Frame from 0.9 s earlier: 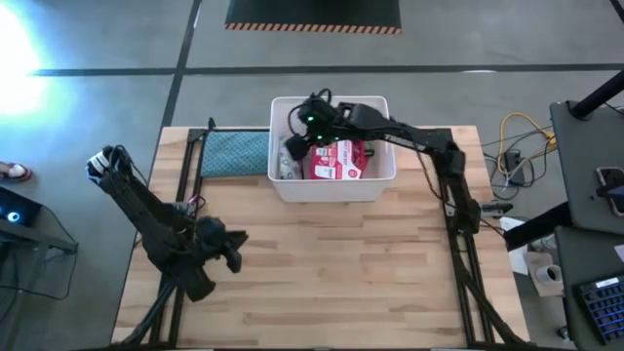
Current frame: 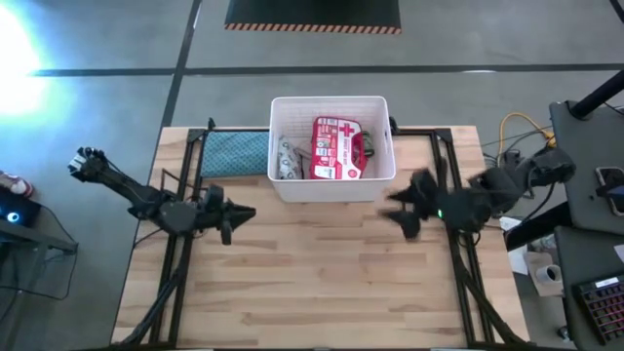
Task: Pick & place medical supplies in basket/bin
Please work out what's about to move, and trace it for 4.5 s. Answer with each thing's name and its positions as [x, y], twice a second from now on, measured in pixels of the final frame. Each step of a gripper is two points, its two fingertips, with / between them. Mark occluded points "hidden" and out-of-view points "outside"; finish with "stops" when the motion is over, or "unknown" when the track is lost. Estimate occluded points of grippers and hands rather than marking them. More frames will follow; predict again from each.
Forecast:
robot's left gripper: [256, 210]/[257, 211] [265, 216]/[265, 218] [251, 198]/[250, 200] [240, 210]/[239, 212] [244, 209]/[243, 211] [249, 211]/[249, 213] [253, 215]/[253, 217] [254, 219]/[254, 220] stops
robot's right gripper: [379, 211]/[387, 198] [367, 235]/[359, 218] [395, 212]/[387, 197] [414, 214]/[406, 198] [414, 217]/[406, 198] [396, 223]/[393, 206] [398, 219]/[395, 202] [400, 231]/[394, 211] stops

